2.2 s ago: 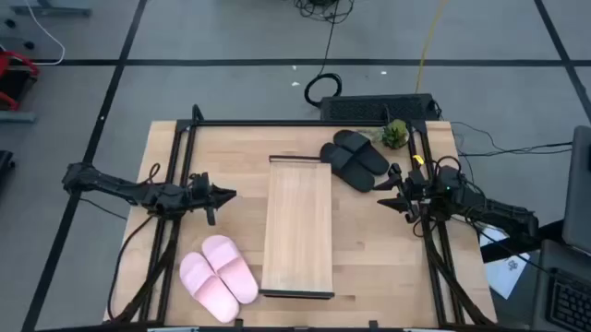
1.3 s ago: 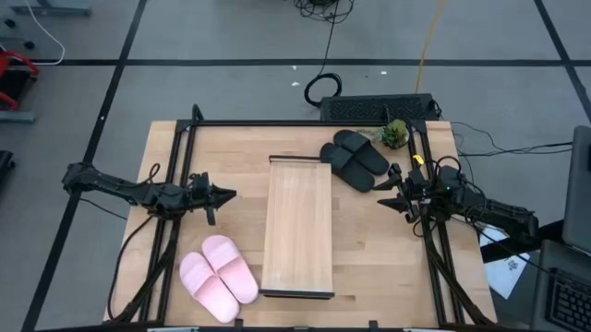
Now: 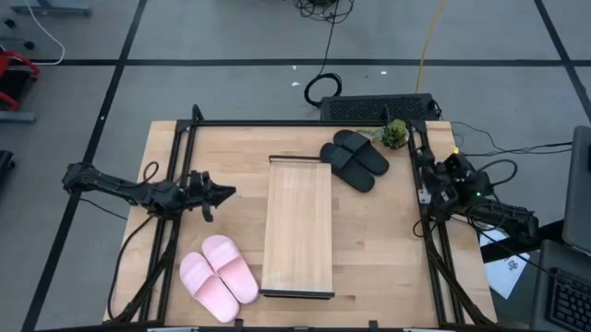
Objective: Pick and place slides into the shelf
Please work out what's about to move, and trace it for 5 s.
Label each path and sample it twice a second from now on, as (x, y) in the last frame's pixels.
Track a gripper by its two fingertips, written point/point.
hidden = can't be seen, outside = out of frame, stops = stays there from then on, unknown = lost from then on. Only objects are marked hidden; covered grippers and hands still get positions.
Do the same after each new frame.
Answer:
robot's left gripper: (235, 189)/(235, 190) (227, 178)/(227, 179) (207, 162)/(206, 163) (209, 160)/(208, 161) (211, 158)/(211, 159) stops
robot's right gripper: (417, 168)/(411, 157) (418, 150)/(413, 141) (401, 131)/(405, 116) (366, 151)/(369, 138) (373, 150)/(376, 138) (363, 162)/(363, 151) (364, 155)/(363, 144) (362, 155)/(362, 145) (357, 152)/(357, 142) (357, 145)/(358, 138) (356, 145)/(357, 139)

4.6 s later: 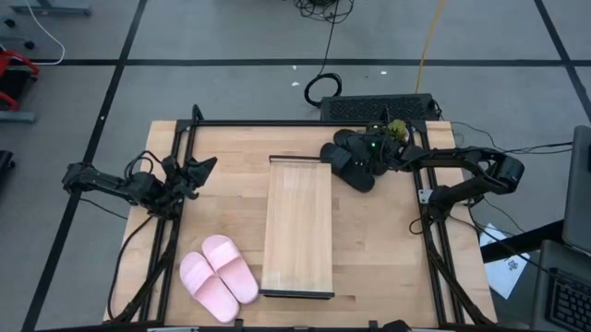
black slide sandal: (361, 151) (361, 150) (358, 150) (342, 156) (327, 162) (314, 168) (303, 174) (297, 177) stops
robot's right gripper: (357, 146)/(357, 138) (357, 144)/(357, 140) (361, 136)/(361, 136) (359, 121)/(359, 121) (333, 140)/(333, 140) (309, 169)/(309, 169) (296, 174)/(296, 174) stops

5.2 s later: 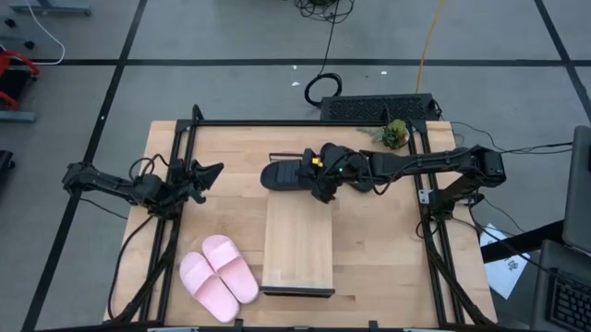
robot's right gripper: (295, 173)/(295, 173) (296, 175)/(296, 175) (296, 175)/(296, 174) (297, 175)/(294, 172) (299, 170)/(295, 167) (301, 169)/(297, 166) (300, 168)/(297, 164) (302, 165)/(298, 162) (308, 153)/(305, 150) (367, 125)/(368, 119) (356, 174)/(356, 168)

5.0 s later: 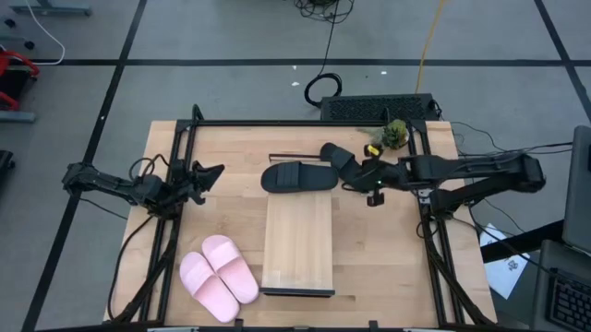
black slide sandal: (347, 167) (347, 167) (347, 166) (346, 166) (344, 162) (344, 159) (349, 153) (352, 147) (357, 125) (339, 150) (315, 187)
robot's right gripper: (356, 174)/(356, 168) (352, 169)/(351, 164) (347, 162)/(345, 157) (344, 158)/(343, 153) (345, 149)/(345, 149) (345, 149)/(345, 149) (349, 142)/(349, 142) (355, 133)/(355, 133) (362, 115)/(362, 115) (348, 110)/(348, 110) (310, 169)/(310, 169)

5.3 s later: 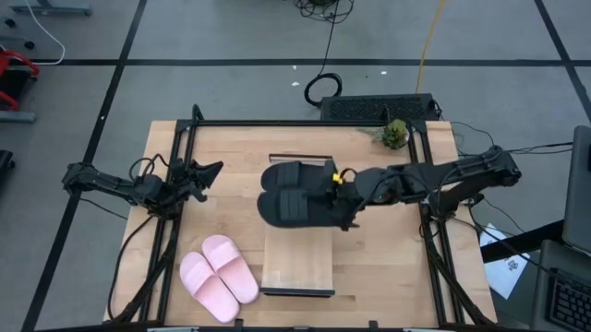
black slide sandal: (301, 208) (296, 220) (296, 220) (295, 213) (296, 212) (297, 211) (295, 206) (295, 204) (295, 201) stops
robot's right gripper: (304, 196)/(304, 196) (296, 211)/(296, 211) (292, 207)/(292, 207) (290, 204)/(290, 204) (290, 202)/(290, 202) (292, 197)/(292, 197) (292, 189)/(292, 189) stops

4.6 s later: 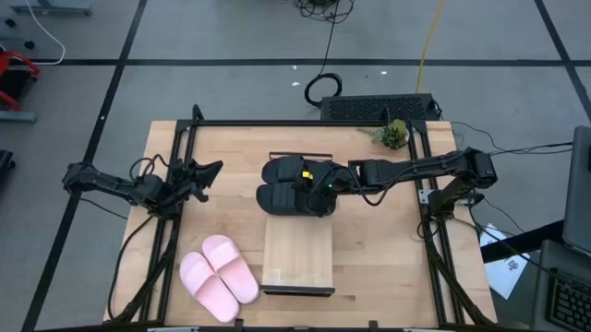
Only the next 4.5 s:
robot's left gripper: (221, 163)/(222, 164) (221, 163)/(222, 164) (221, 163)/(222, 164) (221, 163)/(222, 164) (221, 162)/(221, 163) (221, 162)/(221, 163) (221, 162)/(221, 163) (214, 165)/(214, 166) (223, 179)/(223, 182) (226, 243)/(226, 245)
robot's right gripper: (292, 186)/(292, 186) (293, 185)/(293, 185) (293, 184)/(293, 184) (293, 185)/(293, 185) (295, 186)/(292, 184) (296, 186)/(291, 183) (297, 181)/(293, 178) (307, 164)/(304, 161) (367, 100)/(372, 94) (383, 99)/(389, 92)

